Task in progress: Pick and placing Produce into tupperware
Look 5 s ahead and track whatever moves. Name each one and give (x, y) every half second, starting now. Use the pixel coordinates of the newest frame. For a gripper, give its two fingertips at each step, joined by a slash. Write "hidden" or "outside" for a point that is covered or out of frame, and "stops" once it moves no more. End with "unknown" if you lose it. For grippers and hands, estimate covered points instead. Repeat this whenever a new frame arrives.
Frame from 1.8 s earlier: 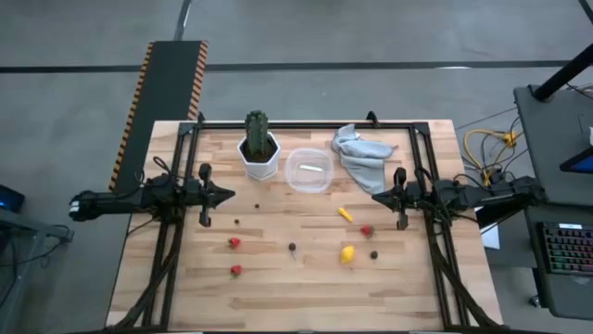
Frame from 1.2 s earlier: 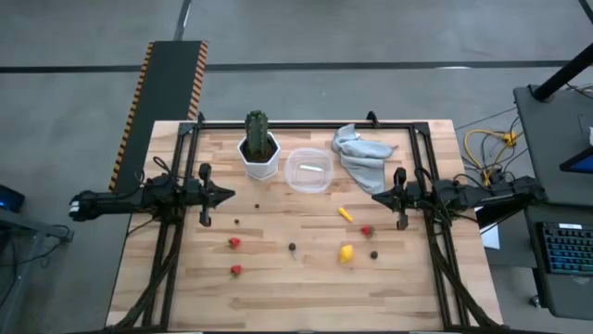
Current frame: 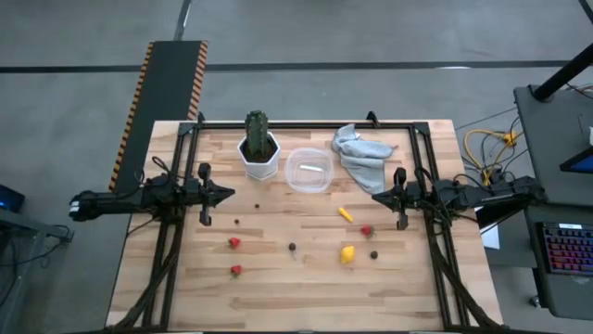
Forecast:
robot's right gripper: (371, 197)/(371, 197) (371, 197)/(371, 197) (371, 196)/(371, 196) (370, 192)/(370, 191) (355, 209)/(356, 200) (346, 218)/(350, 208) (343, 220)/(346, 211) (345, 216)/(348, 209) (347, 216)/(350, 209) (346, 215)/(348, 210) (347, 213)/(347, 213)

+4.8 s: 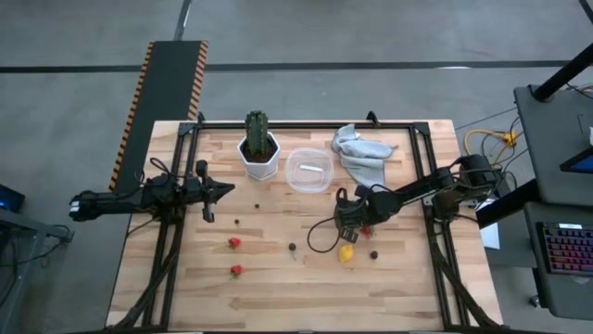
robot's right gripper: (347, 214)/(347, 213) (345, 212)/(345, 212) (326, 191)/(326, 191) (321, 161)/(321, 161) (319, 160)/(319, 160) (314, 166)/(314, 166) (315, 164)/(315, 164) (315, 165)/(316, 162) (315, 166)/(317, 161) (319, 163)/(321, 156) (353, 189)/(355, 181)

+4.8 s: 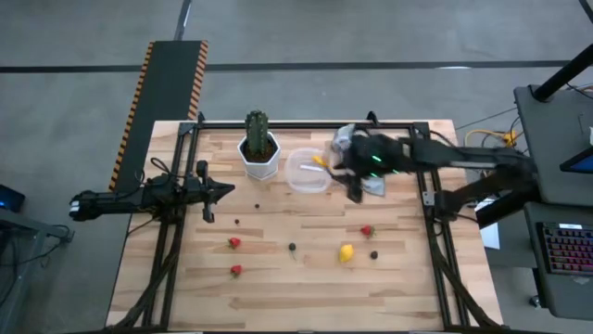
robot's right gripper: (334, 177)/(335, 170) (368, 206)/(369, 198) (378, 226)/(381, 219) (378, 235)/(381, 228) (374, 238)/(377, 230) (374, 238)/(378, 230) (374, 233)/(377, 225) (374, 233)/(377, 226) (376, 232)/(376, 231) (374, 237)/(376, 234) (373, 239)/(377, 230)

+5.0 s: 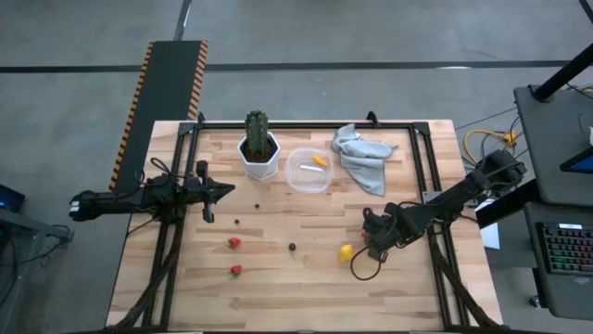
red strawberry: (368, 235) (368, 235) (368, 235) (365, 233) (357, 224) (343, 203) (324, 176) (312, 163) stops
robot's right gripper: (373, 239)/(377, 230) (374, 239)/(379, 229) (374, 238)/(378, 230) (375, 235)/(375, 235) (363, 225)/(363, 225) (349, 206)/(349, 206) (330, 172)/(330, 172) (319, 164)/(319, 164) (316, 162)/(316, 162) stops

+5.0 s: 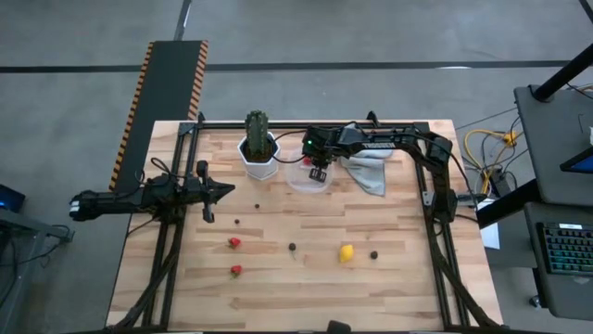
robot's right gripper: (315, 162)/(315, 160) (313, 154)/(314, 150) (315, 159)/(317, 152) (331, 180)/(332, 173) (356, 217)/(357, 209) (374, 248)/(375, 237) (371, 257)/(373, 245) (373, 257)/(376, 246) (371, 258)/(373, 247) stops

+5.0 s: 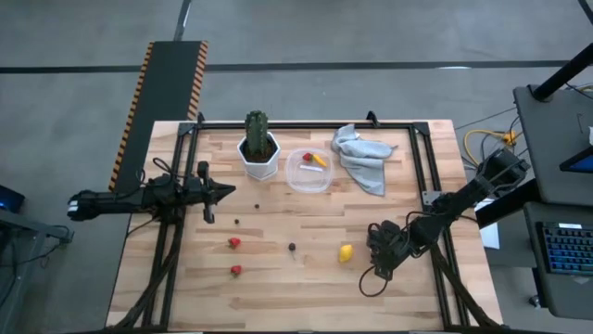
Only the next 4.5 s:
dark blackberry: (373, 254) (373, 254) (373, 254) (373, 254) (369, 244) (363, 233) (343, 202) (327, 171) (309, 161) hidden
robot's right gripper: (370, 262)/(373, 251) (372, 263)/(374, 252) (373, 261)/(375, 252) (375, 259)/(376, 254) (374, 253)/(375, 248) (361, 233)/(362, 228) (341, 202)/(342, 197) (326, 173)/(328, 168) (309, 163)/(310, 159) (301, 165)/(301, 161)

